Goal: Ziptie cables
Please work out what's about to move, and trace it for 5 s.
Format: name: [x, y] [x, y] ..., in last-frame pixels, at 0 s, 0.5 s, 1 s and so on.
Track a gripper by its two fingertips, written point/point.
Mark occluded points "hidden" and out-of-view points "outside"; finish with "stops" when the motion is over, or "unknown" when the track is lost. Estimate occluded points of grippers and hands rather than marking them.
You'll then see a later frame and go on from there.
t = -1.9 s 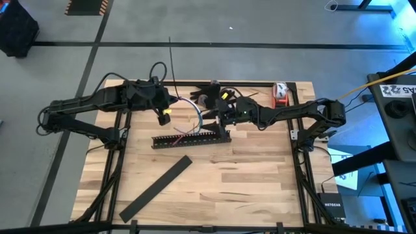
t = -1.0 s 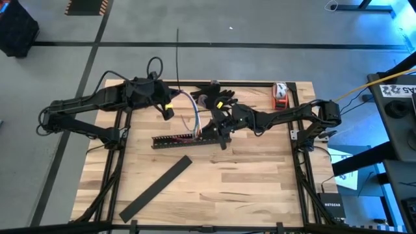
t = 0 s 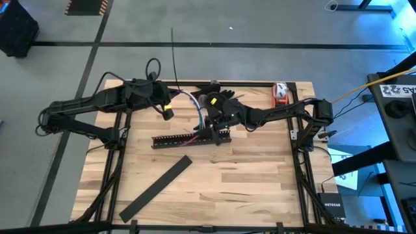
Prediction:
multicolored wire bundle with zip ties: [194, 110] [189, 116] [188, 128] [188, 134] stops
black slotted cable duct: [191, 139] [191, 139] [190, 139] [189, 138] [187, 136] [185, 135] stops
robot's left gripper: [178, 90]/[178, 91] [167, 97]/[167, 98] [165, 130]/[165, 130] [167, 143]/[167, 144] [165, 143]/[165, 144] [163, 137]/[163, 137] [159, 140]/[159, 145] [167, 135]/[168, 141] stops
robot's right gripper: [195, 134]/[194, 131] [203, 137]/[203, 136] [217, 132]/[217, 132] [217, 138]/[217, 137] [213, 135]/[213, 134] [212, 130]/[212, 130] [211, 132]/[211, 128] [208, 133]/[208, 126] [207, 133]/[207, 127] [214, 132]/[214, 126] [214, 133]/[214, 127]

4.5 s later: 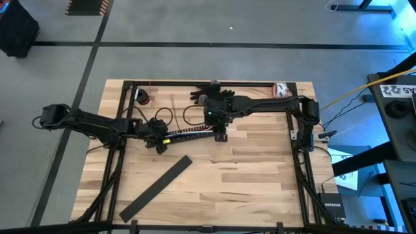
robot's right gripper: [214, 132]/[214, 126] [214, 133]/[214, 127] [218, 124]/[218, 118] [220, 129]/[221, 123] [220, 140]/[222, 135] [223, 130]/[223, 129] [228, 122]/[228, 122] [230, 124]/[231, 121] [222, 128]/[222, 122] [219, 135]/[219, 130] [221, 133]/[221, 127]

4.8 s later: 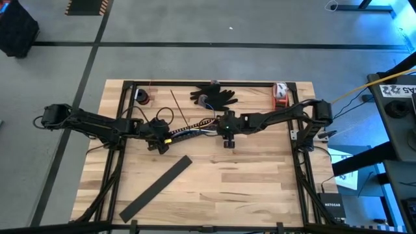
multicolored wire bundle with zip ties: [191, 129] [191, 130] [190, 130] [190, 130] [190, 131] [190, 131] [192, 132] [191, 138] stops
black slotted cable duct: [184, 133] [184, 133] [184, 133] [185, 133] [185, 133] [185, 134] [186, 134] [182, 141] stops
robot's left gripper: [171, 136]/[172, 140] [171, 136]/[173, 140] [171, 136]/[173, 140] [171, 136]/[172, 140] [171, 136]/[172, 140] [171, 136]/[173, 140] [171, 135]/[173, 140] [166, 142]/[167, 146] stops
robot's right gripper: [221, 134]/[221, 128] [223, 130]/[223, 130] [226, 118]/[226, 118] [228, 121]/[228, 117] [215, 121]/[215, 113] [216, 122]/[216, 119] [222, 121]/[222, 121] [216, 135]/[216, 134] [217, 138]/[217, 131] [215, 137]/[215, 136] [223, 137]/[223, 137]

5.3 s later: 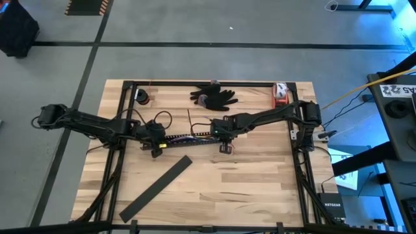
robot's left gripper: [166, 140]/[166, 143] [166, 138]/[167, 145] [176, 135]/[177, 143] [178, 140]/[179, 146] [177, 138]/[178, 143] [179, 139]/[181, 145] [181, 132]/[182, 141] [164, 164]/[166, 171] [146, 188]/[150, 194] [151, 192]/[155, 202] [142, 190]/[148, 199]
robot's right gripper: [222, 139]/[222, 138] [222, 142]/[223, 134] [213, 136]/[214, 127] [211, 127]/[215, 120] [222, 127]/[222, 126] [221, 131]/[223, 128] [220, 134]/[222, 127] [219, 137]/[219, 130] [219, 145]/[219, 139] stops

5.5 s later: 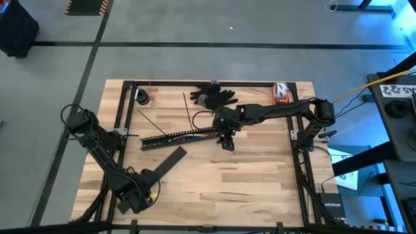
flat black duct cover: [152, 179] [153, 181] [156, 181] [159, 166] [159, 166] [166, 167] [184, 167] [202, 168] [213, 168] stops
robot's left gripper: [139, 184]/[145, 194] [139, 187]/[145, 197] [142, 184]/[146, 191] [161, 178]/[163, 183] [159, 167]/[161, 171] [155, 157]/[157, 162] [155, 158]/[157, 163] [155, 159]/[157, 164] [153, 162]/[155, 167] stops
robot's right gripper: [218, 143]/[218, 137] [218, 143]/[217, 137] [219, 140]/[219, 134] [211, 140]/[209, 133] [197, 151]/[196, 141] [183, 153]/[184, 148] [217, 154]/[217, 154] [206, 170]/[206, 166] [187, 182]/[185, 168] [186, 183]/[184, 170] [186, 180]/[185, 172]

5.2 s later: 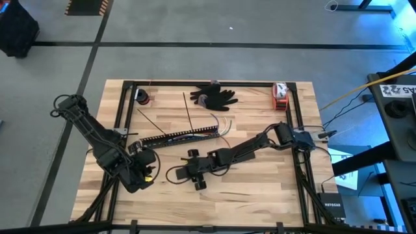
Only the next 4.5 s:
robot's left gripper: [153, 162]/[155, 167] [162, 151]/[164, 156] [160, 155]/[163, 163] stops
robot's right gripper: [187, 177]/[186, 169] [194, 159]/[194, 156] [188, 173]/[186, 162] [189, 174]/[188, 161] [190, 177]/[187, 165] [192, 178]/[190, 165] [190, 175]/[188, 163] [187, 173]/[186, 160] [189, 173]/[188, 161] [191, 176]/[190, 165]

